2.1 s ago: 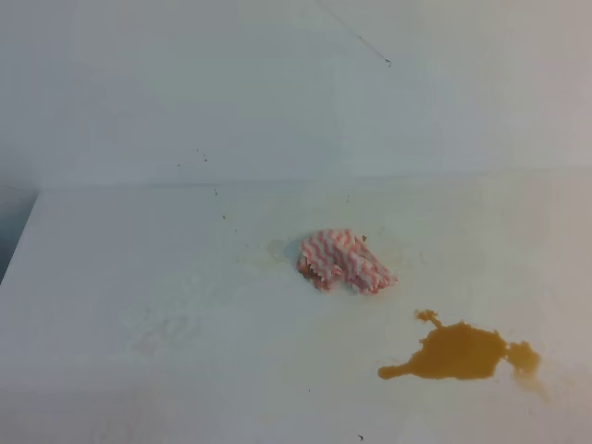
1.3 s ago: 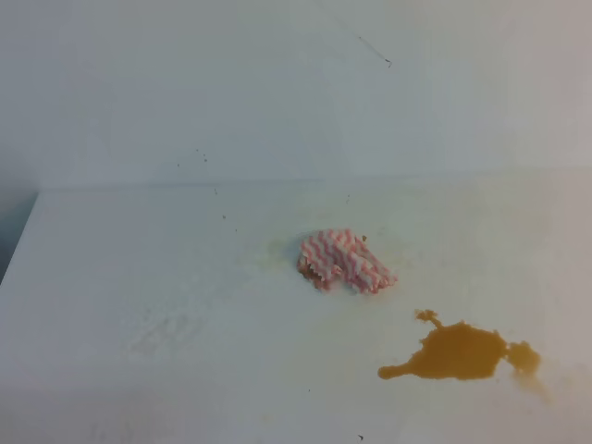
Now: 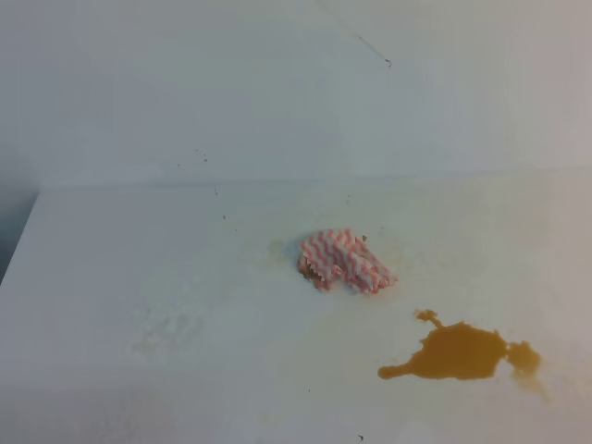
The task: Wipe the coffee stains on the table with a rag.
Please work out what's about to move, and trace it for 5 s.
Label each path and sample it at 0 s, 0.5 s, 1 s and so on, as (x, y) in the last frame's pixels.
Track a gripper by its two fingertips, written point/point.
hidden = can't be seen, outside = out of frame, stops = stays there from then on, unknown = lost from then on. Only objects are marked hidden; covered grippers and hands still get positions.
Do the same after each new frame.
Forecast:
pink and white striped rag: (345, 262) (345, 262) (345, 262) (345, 262) (345, 262) (345, 262) (345, 262) (345, 262) (345, 262) (348, 261) (357, 229)
robot's right gripper: outside outside outside outside (583, 107)/(583, 107) (435, 164)/(435, 164) (397, 230)/(399, 228) (355, 261)/(395, 230) (339, 275)/(388, 237) (332, 272)/(368, 244) (361, 227)/(367, 222)

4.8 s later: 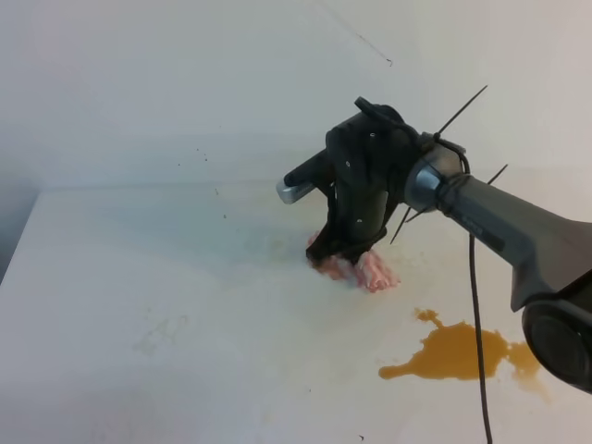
pink and white striped rag: (352, 261) (366, 181) (485, 298) (560, 364) (561, 357) (556, 357) (554, 357) (556, 360) (554, 361) (493, 357) (427, 364)
robot's right gripper: (350, 253)/(364, 243) (377, 195)/(383, 190) (482, 284)/(490, 279) (586, 349)/outside (569, 353)/outside (552, 348)/outside (566, 332)/(583, 328) (556, 349)/outside (558, 346)/(586, 341) (498, 342)/(503, 341) (394, 349)/(398, 348)

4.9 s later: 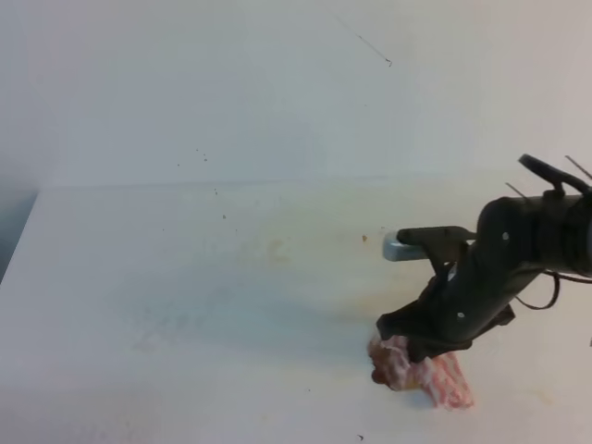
pink and white striped rag: (421, 368) (450, 349) (478, 329) (482, 324) (382, 377) (341, 400) (408, 372) (477, 354) (496, 362) stops
robot's right gripper: (416, 347)/(421, 346) (357, 350)/(361, 348) (445, 315)/(449, 314) (485, 303)/(489, 302) (367, 347)/(370, 345) (308, 404)/(312, 401) (413, 345)/(417, 343) (482, 339)/(486, 338) (493, 359)/(519, 349) (470, 324)/(548, 296) (563, 242)/outside

